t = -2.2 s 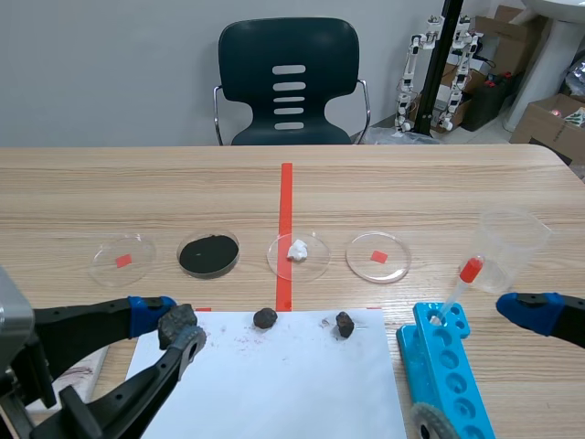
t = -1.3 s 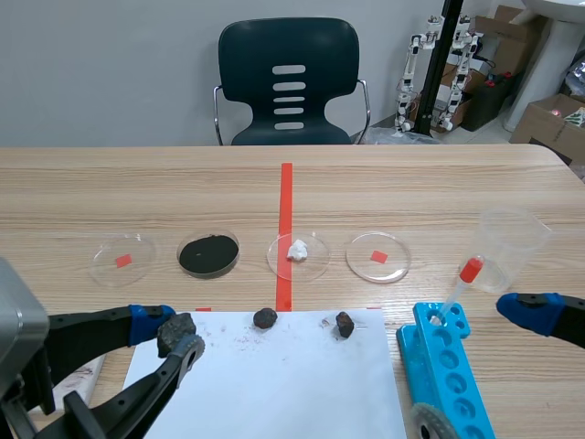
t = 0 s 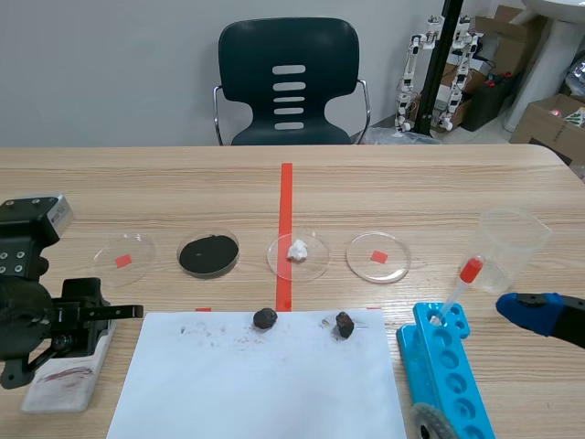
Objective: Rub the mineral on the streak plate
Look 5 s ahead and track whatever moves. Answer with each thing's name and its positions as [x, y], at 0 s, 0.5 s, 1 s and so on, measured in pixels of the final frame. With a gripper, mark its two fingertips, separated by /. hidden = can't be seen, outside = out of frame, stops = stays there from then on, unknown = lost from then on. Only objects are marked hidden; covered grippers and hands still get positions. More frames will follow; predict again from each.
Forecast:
robot's left gripper: [94, 321]/[108, 319] [76, 324]/[90, 321] [67, 332]/[80, 329] [65, 336]/[78, 334] [102, 328]/[113, 325] [78, 334]/[91, 333] [53, 335]/[66, 334] [104, 329]/[115, 327] [111, 328]/[122, 326] [87, 327]/[99, 327] [75, 327]/[87, 327]

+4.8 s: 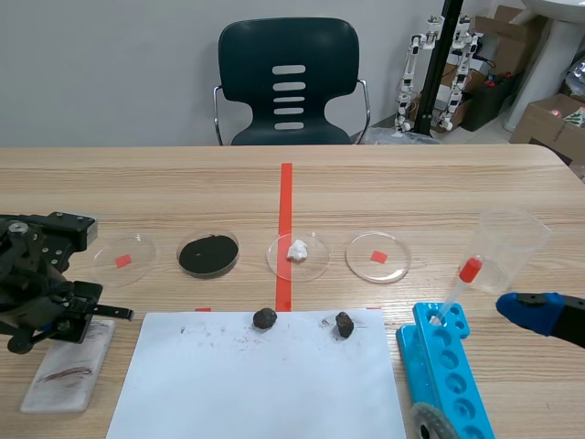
dark gray mineral rock: hidden hidden hidden hidden hidden hidden hidden [116, 237] [120, 251] [127, 273] [135, 277]
robot's left gripper: [71, 325]/[84, 326] [105, 329]/[117, 328] [103, 331]/[115, 330] [59, 335]/[72, 335] [88, 333]/[100, 332] [108, 323]/[120, 322] [111, 244]/[124, 244] [95, 239]/[109, 241] [115, 237]/[129, 245] [128, 268]/[142, 279] [137, 270]/[151, 281]

